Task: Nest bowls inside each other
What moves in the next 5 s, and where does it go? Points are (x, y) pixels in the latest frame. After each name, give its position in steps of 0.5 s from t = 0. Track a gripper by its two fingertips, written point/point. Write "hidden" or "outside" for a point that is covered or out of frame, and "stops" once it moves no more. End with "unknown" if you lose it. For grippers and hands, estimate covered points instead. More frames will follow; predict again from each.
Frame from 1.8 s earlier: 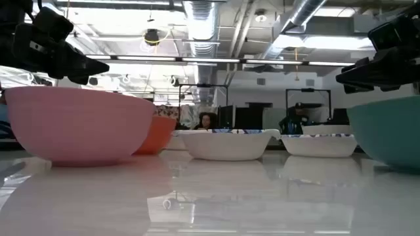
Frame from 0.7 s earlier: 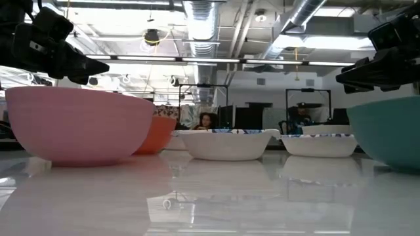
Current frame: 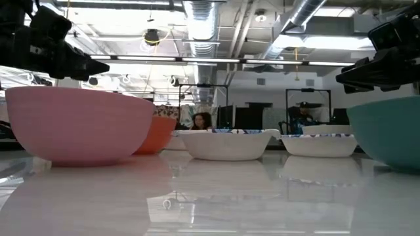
robot's left gripper: (107, 68)/(107, 68) (107, 68)/(107, 68) (104, 63)/(104, 63) (107, 64)/(107, 64) (110, 55)/(109, 52) (113, 45)/(113, 41) (107, 13)/(106, 8) (116, 19)/(114, 12) (117, 16)/(117, 9) (114, 36)/(115, 31) (112, 43)/(112, 39)
robot's right gripper: (341, 83)/(335, 85) (341, 83)/(335, 85) (341, 83)/(335, 85) (341, 83)/(335, 85) (331, 64)/(327, 67) (330, 11)/(325, 18) (313, 4)/(310, 13) outside/(287, 15) (246, 4)/(249, 18) (241, 85)/(251, 90) (242, 135)/(252, 138)

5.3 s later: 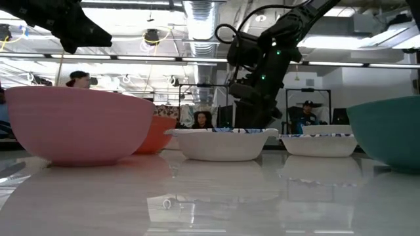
paper bowl with blue patterned rim: (222, 144) (222, 144) (222, 144) (221, 144) (218, 143) (214, 143) (215, 141) (213, 129) (203, 108) (187, 85) (183, 108)
robot's left gripper: (112, 44)/(112, 40) (110, 49)/(110, 45) (109, 50)/(110, 46) (109, 51)/(110, 46) (109, 51)/(110, 46) (109, 51)/(110, 46) (108, 53)/(109, 48) stops
robot's right gripper: (240, 138)/(249, 141) (232, 112)/(238, 118) (229, 126)/(235, 130) (232, 142)/(239, 144) (234, 141)/(236, 142) (235, 141)/(235, 141) (238, 138)/(238, 138) (239, 122)/(239, 122) (224, 100)/(224, 100) (208, 84)/(208, 85) (202, 112)/(202, 112)

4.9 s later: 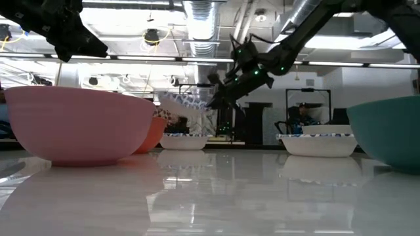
paper bowl with blue patterned rim: (183, 105) (185, 122) (185, 123) (186, 122) (185, 121) (178, 132) (178, 135) (179, 137) (183, 139) stops
robot's right gripper: (202, 108)/(203, 108) (207, 122)/(207, 122) (208, 122)/(208, 123) (207, 121)/(207, 121) (207, 116)/(207, 116) (197, 128)/(197, 128) (200, 133)/(201, 133) (198, 131)/(203, 134) (194, 128)/(203, 134) (198, 120)/(207, 125) (256, 89)/(263, 90)

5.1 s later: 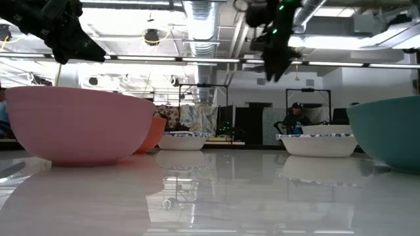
paper bowl with blue patterned rim: (320, 145) (320, 145) (320, 145) (320, 145) (320, 145) (319, 145) (316, 145) (301, 144) (281, 136) (268, 123) (246, 91)
robot's right gripper: (266, 82)/(273, 82) (317, 79)/(326, 77) (354, 105)/(369, 104) (354, 129)/(371, 129) (354, 136)/(371, 137) (352, 144)/(368, 145) (351, 143)/(354, 144) (333, 140)/(334, 140) (310, 130)/(310, 130) (297, 122)/(298, 123) (271, 95)/(271, 96)

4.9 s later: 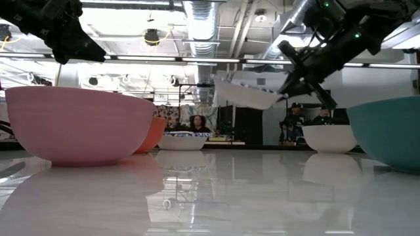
paper bowl with blue patterned rim: (247, 94) (241, 78) (210, 87) (192, 111) (187, 117) (185, 120) (184, 125) (184, 130) (184, 133) (185, 136) (185, 138)
robot's right gripper: (274, 99)/(274, 100) (263, 84)/(264, 85) (230, 90)/(230, 91) (210, 116)/(210, 116) (206, 121)/(206, 122) (205, 130)/(206, 130) (205, 128)/(206, 129) (204, 127)/(207, 130) (202, 125)/(206, 129) (200, 122)/(210, 130) (201, 123)/(210, 130)

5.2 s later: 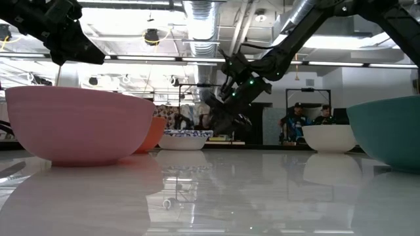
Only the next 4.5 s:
robot's right gripper: (202, 127)/(212, 133) (212, 112)/(222, 118) (244, 75)/(254, 82) (331, 47)/(339, 56) outside outside outside outside outside outside

